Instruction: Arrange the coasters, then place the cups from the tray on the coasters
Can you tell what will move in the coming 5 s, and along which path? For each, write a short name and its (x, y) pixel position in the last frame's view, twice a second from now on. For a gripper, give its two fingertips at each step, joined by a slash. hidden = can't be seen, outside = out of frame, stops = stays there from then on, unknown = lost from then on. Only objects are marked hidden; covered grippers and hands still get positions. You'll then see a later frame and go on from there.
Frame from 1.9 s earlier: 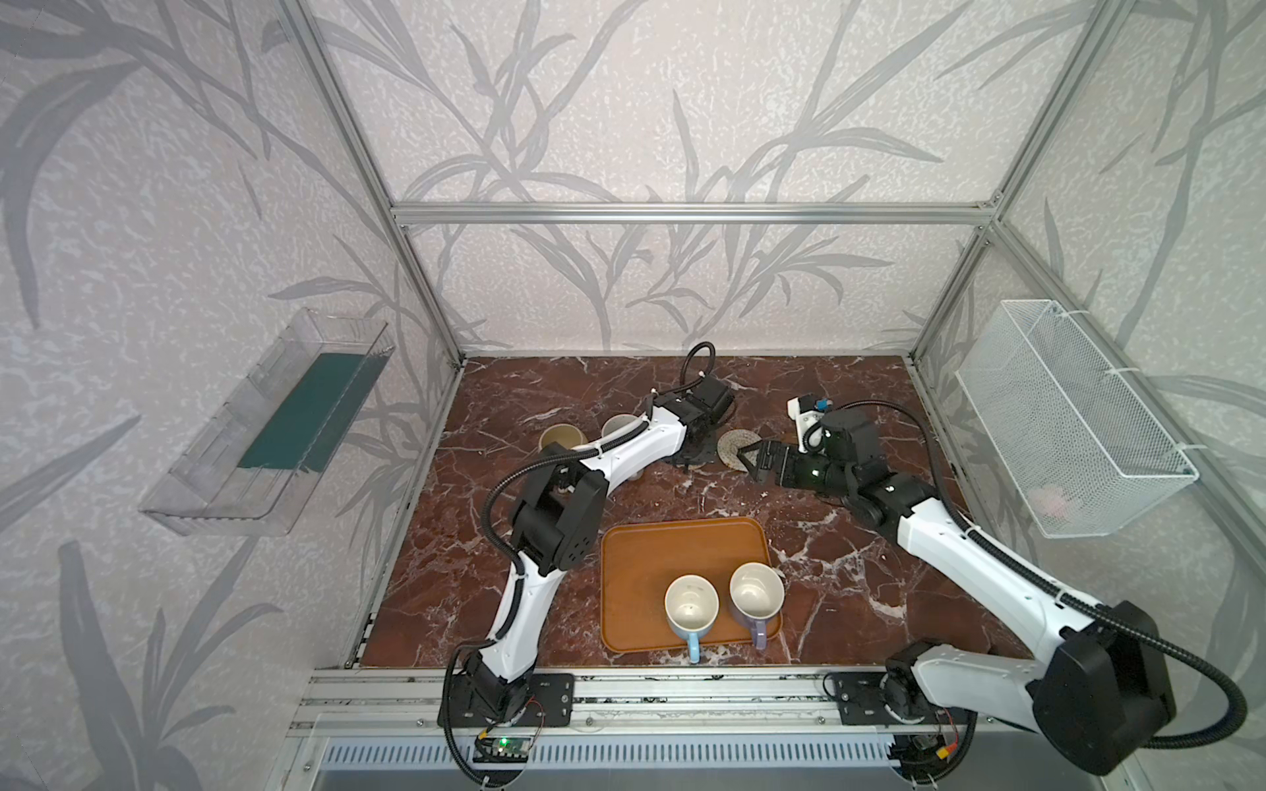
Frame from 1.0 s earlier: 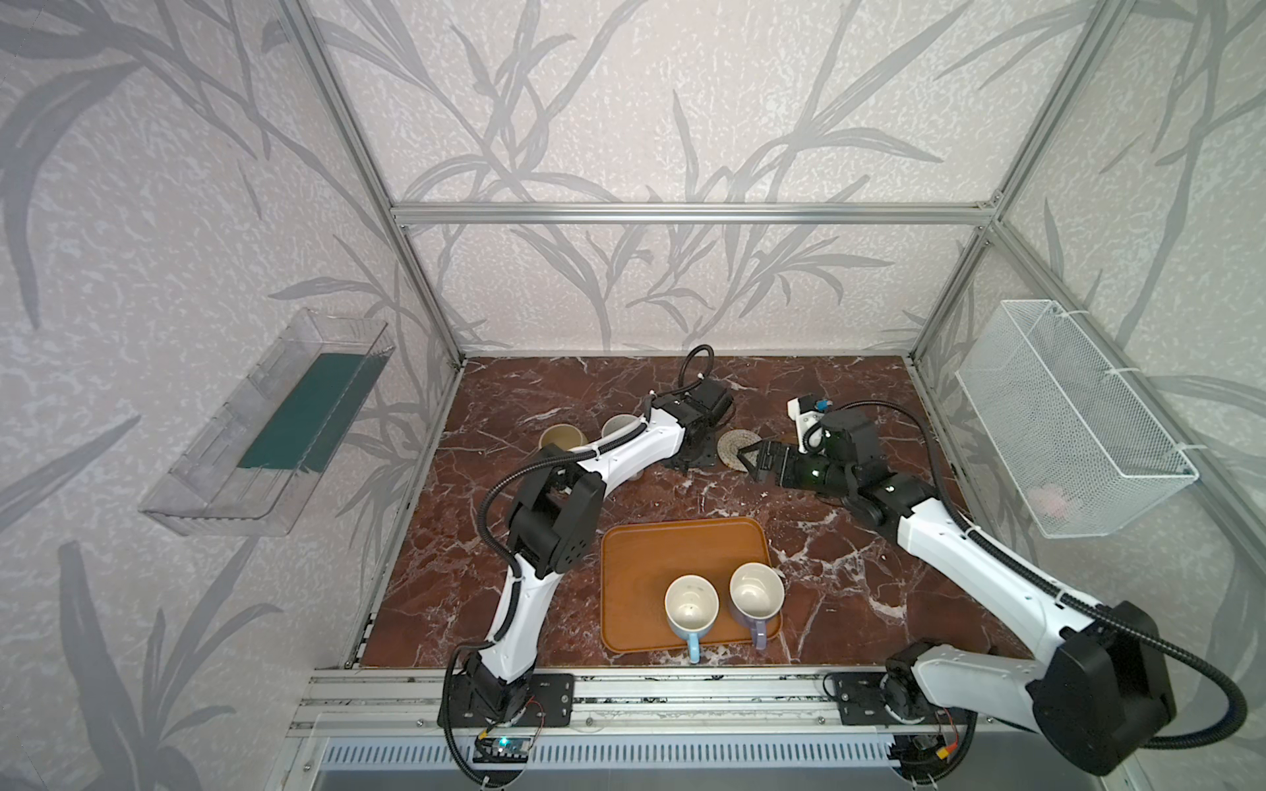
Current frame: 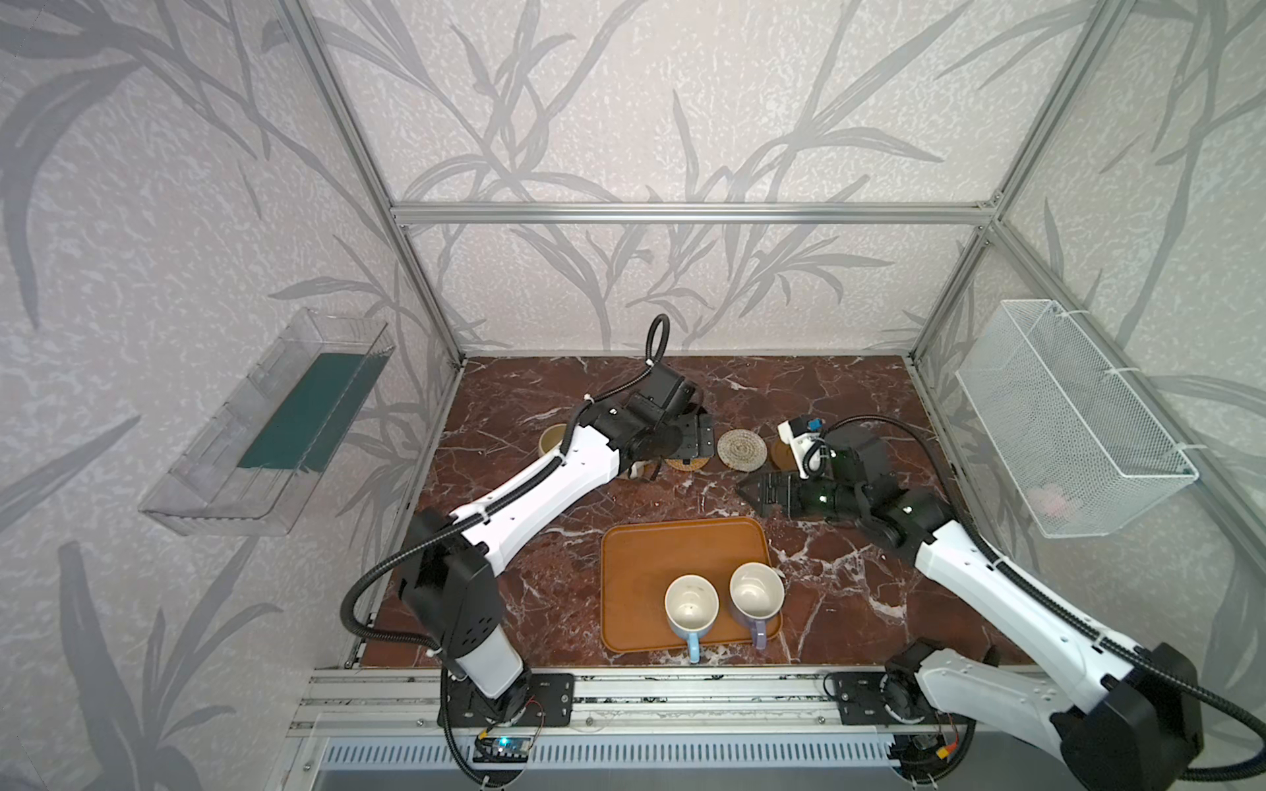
light blue mug: (690, 609) (690, 609) (690, 609) (690, 609) (689, 604) (686, 597) (683, 592) (681, 591) stops
robot's left gripper: (659, 441)/(710, 437) (636, 458)/(687, 453) (614, 496)/(661, 487) (603, 523)/(650, 510) (598, 544)/(644, 526) (593, 564)/(635, 540) stops
robot's right gripper: (736, 489)/(773, 485) (715, 550)/(756, 524) (693, 620)/(732, 581) (687, 652)/(719, 619) (688, 653)/(714, 628) (682, 648)/(703, 629) (683, 641)/(699, 628) (686, 631)/(696, 623) stops

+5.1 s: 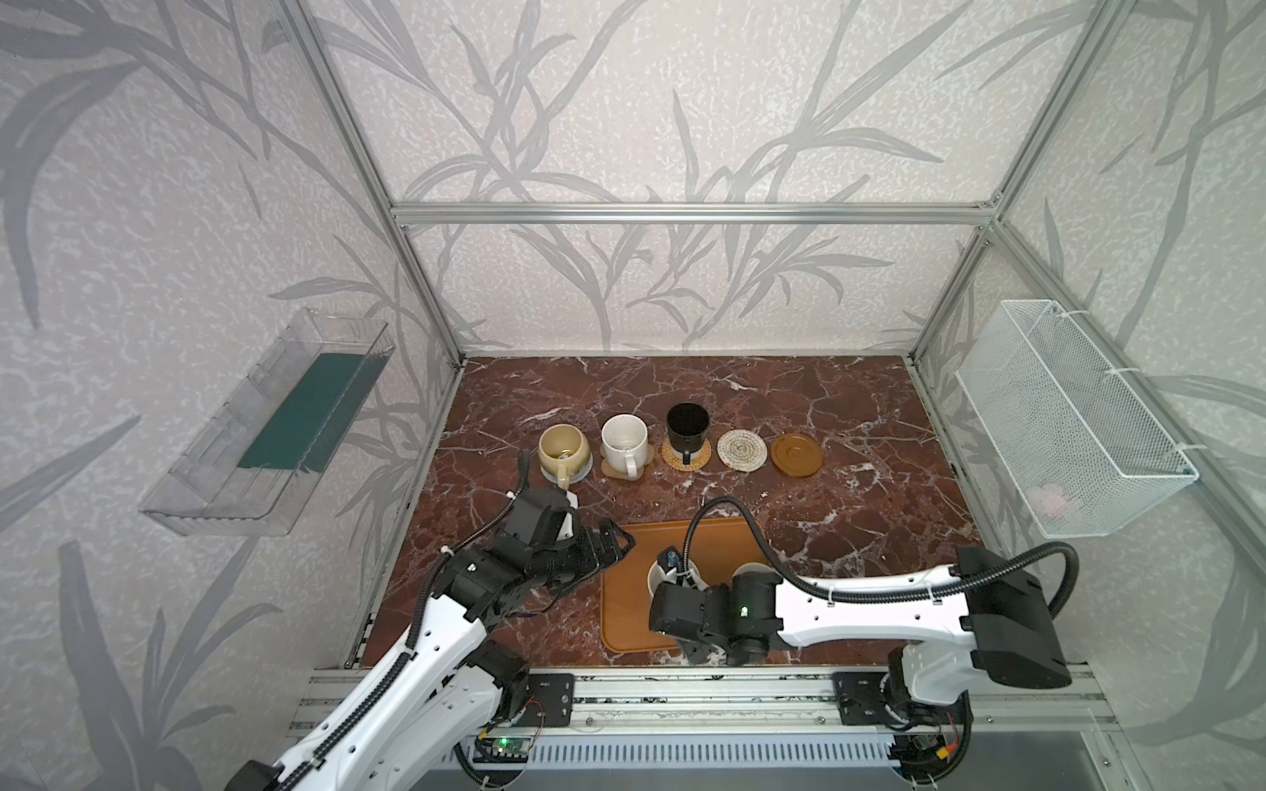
light blue mug: (675, 585) (683, 568) (696, 536) (714, 510) (735, 490) (756, 471) (767, 451) (767, 435) (757, 433) (749, 431) (746, 434)
robot's left gripper: (593, 569)/(633, 542) (601, 560)/(640, 536) (609, 539)/(645, 517) (623, 518)/(659, 496) (643, 507)/(681, 487) (662, 486)/(706, 470) (663, 462)/(712, 451) (677, 438)/(724, 425) (675, 432)/(720, 416) stops
robot's right gripper: (687, 621)/(694, 616) (695, 602)/(703, 597) (707, 571)/(715, 567) (724, 546)/(732, 543) (745, 529)/(752, 527) (763, 506)/(770, 505) (769, 485)/(777, 485) (765, 461)/(772, 462) (751, 454)/(759, 454) stops

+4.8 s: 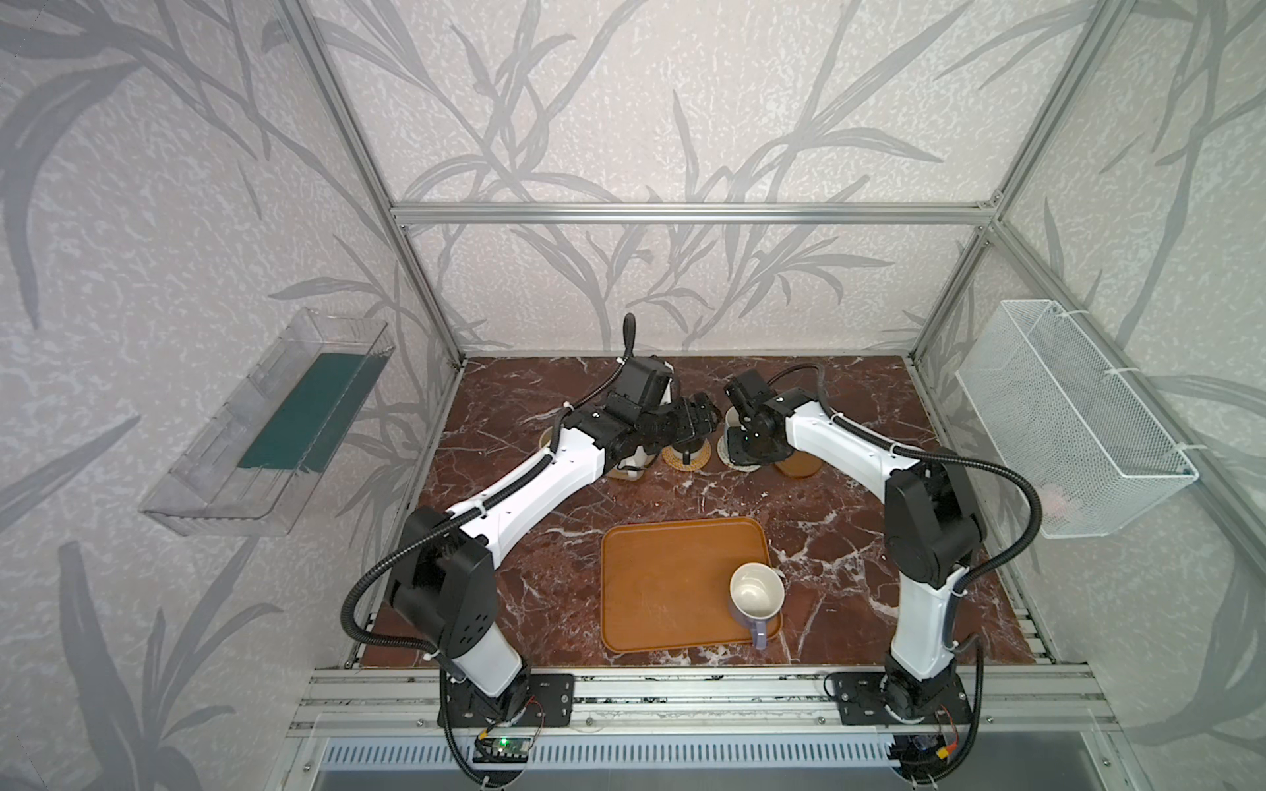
robot's left gripper: (677, 431)/(719, 415) (678, 434)/(719, 414) (678, 438)/(718, 418) (678, 439)/(718, 419) (674, 444)/(714, 424) (666, 441)/(708, 425) (661, 461)/(702, 446) (649, 489)/(690, 476) (657, 511)/(701, 498) (662, 538)/(705, 523) (663, 552)/(705, 533)
robot's right gripper: (743, 456)/(749, 456) (744, 454)/(750, 454) (743, 459)/(750, 459) (736, 461)/(753, 461) (724, 459)/(770, 459) (739, 444)/(789, 440) (759, 467)/(807, 461) (772, 554)/(819, 542) (760, 623)/(805, 595) (755, 636)/(804, 609) (751, 634)/(790, 616)

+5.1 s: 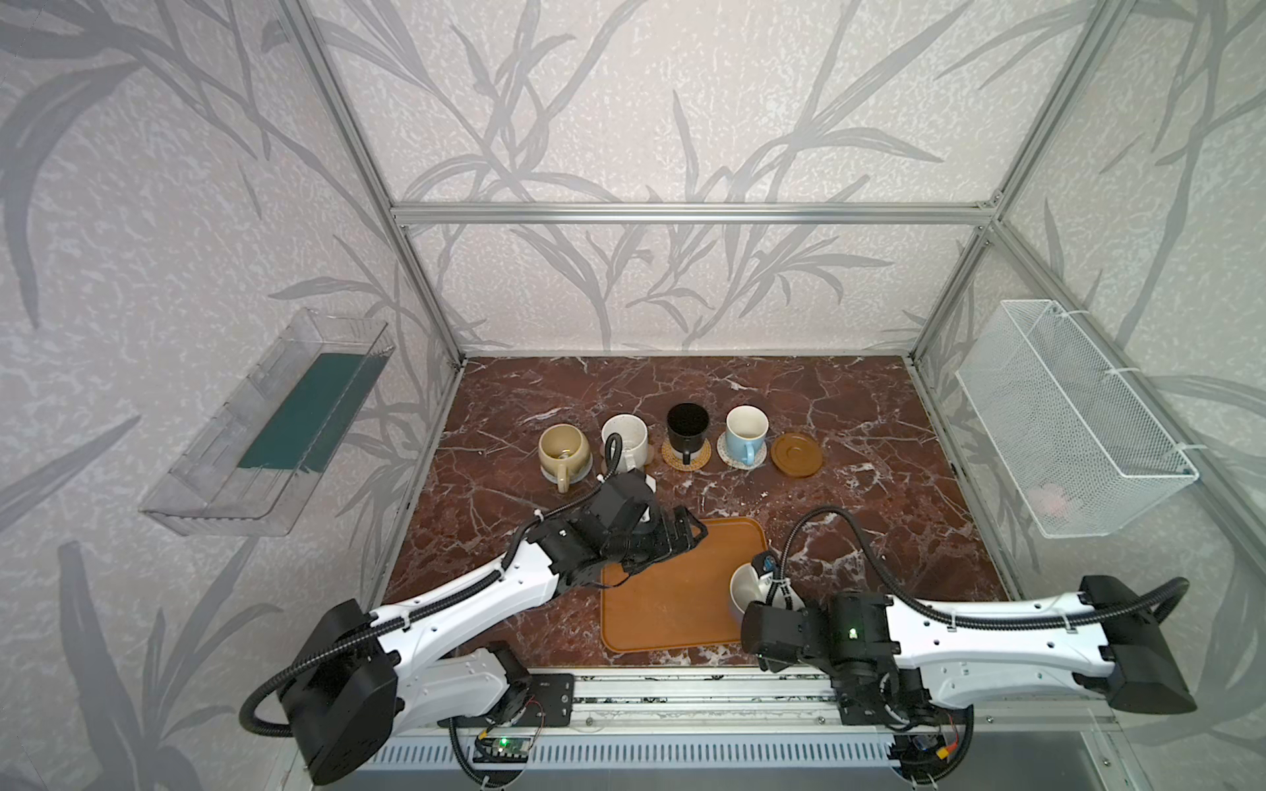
purple mug: (756, 597) (756, 597) (756, 597) (756, 594) (754, 591) (755, 587) (764, 575) (779, 544) (793, 505) (805, 478) (809, 461)
robot's left gripper: (665, 551)/(706, 532) (667, 551)/(707, 532) (674, 551)/(713, 531) (675, 552)/(714, 532) (678, 551)/(717, 532) (684, 548)/(722, 529) (686, 547)/(726, 529) (688, 521)/(731, 506) (702, 505)/(745, 491) (722, 489)/(765, 476) (735, 484)/(778, 470)
robot's right gripper: (751, 634)/(787, 619) (750, 635)/(780, 623) (751, 634)/(773, 626) (752, 635)/(772, 628) (756, 634)/(768, 630) (761, 629)/(769, 626) (767, 614)/(775, 611) (783, 581)/(791, 580) (793, 541)/(801, 540) (811, 511)/(819, 512) (811, 492)/(819, 493)

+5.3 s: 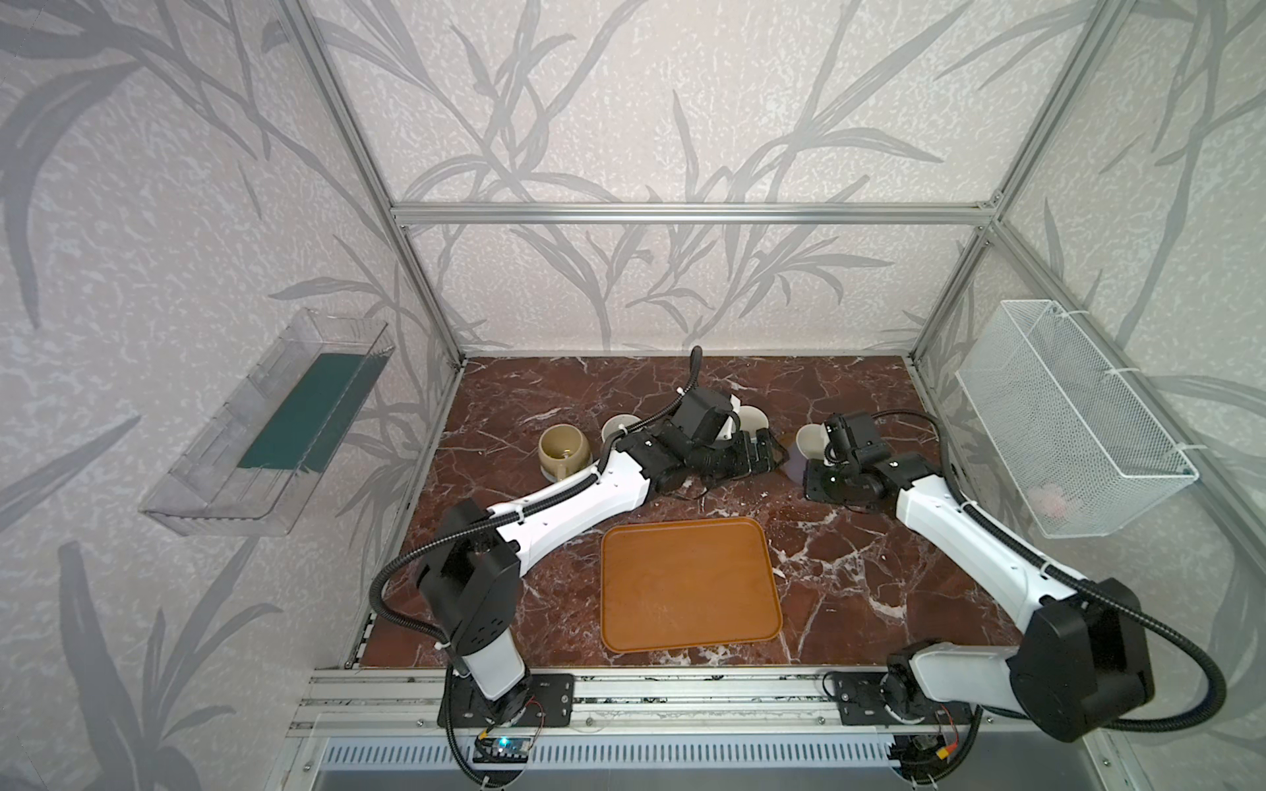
robot's left gripper: (743, 470)/(787, 456) (745, 458)/(789, 444) (746, 449)/(788, 435) (746, 444)/(786, 429) (742, 442)/(782, 426) (743, 441)/(782, 425) (742, 443)/(781, 427) (742, 444)/(780, 428) (738, 444)/(777, 428) (722, 441)/(766, 428) (633, 458)/(683, 457)
robot's right gripper: (808, 484)/(816, 485) (811, 468)/(818, 469) (807, 457)/(815, 457) (806, 461)/(814, 461) (804, 462)/(812, 462) (803, 463)/(810, 463) (801, 464)/(808, 465) (801, 465)/(808, 465) (797, 472)/(816, 472) (799, 459)/(848, 463) (826, 477)/(880, 480)

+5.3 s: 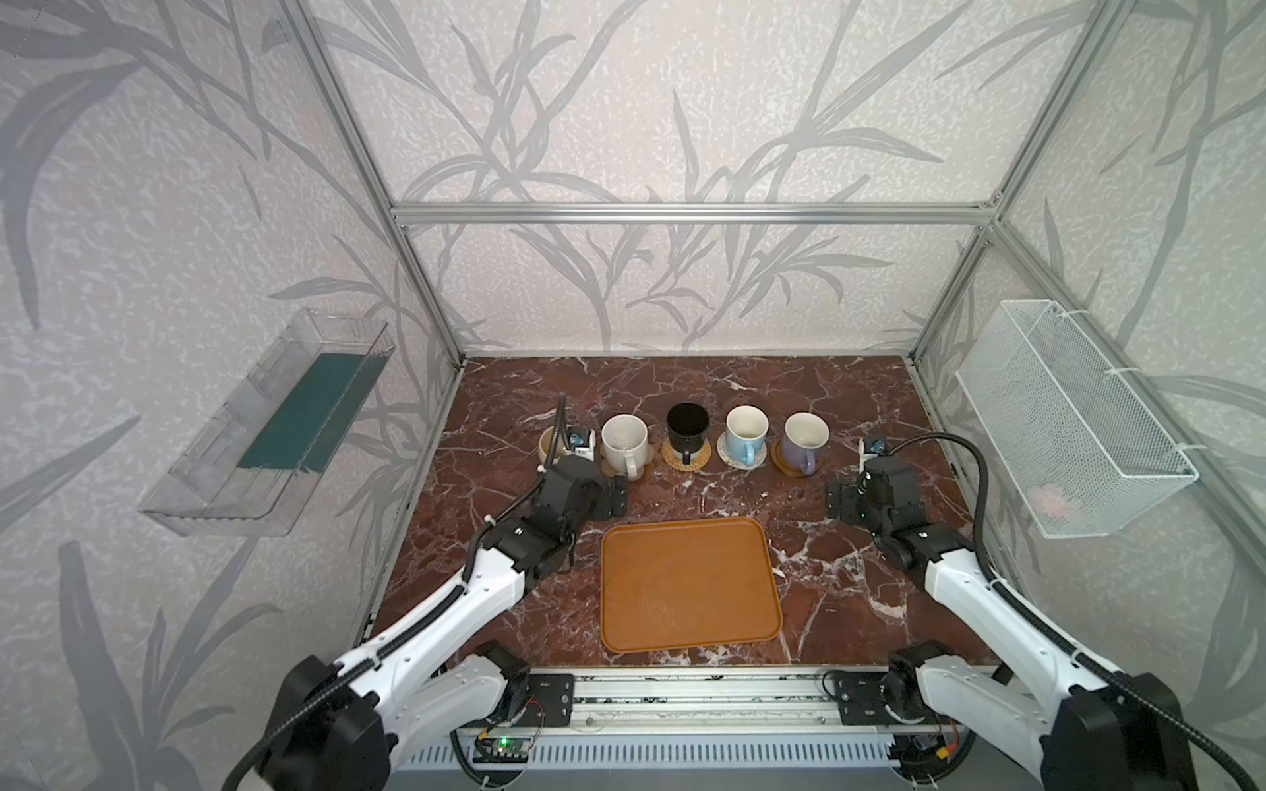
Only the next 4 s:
robot's left gripper: (568, 472)/(620, 476) (516, 471)/(570, 471) (486, 476)/(537, 469) (493, 466)/(542, 459) stops
robot's right gripper: (832, 485)/(886, 487) (831, 482)/(883, 481) (826, 461)/(877, 461) stops

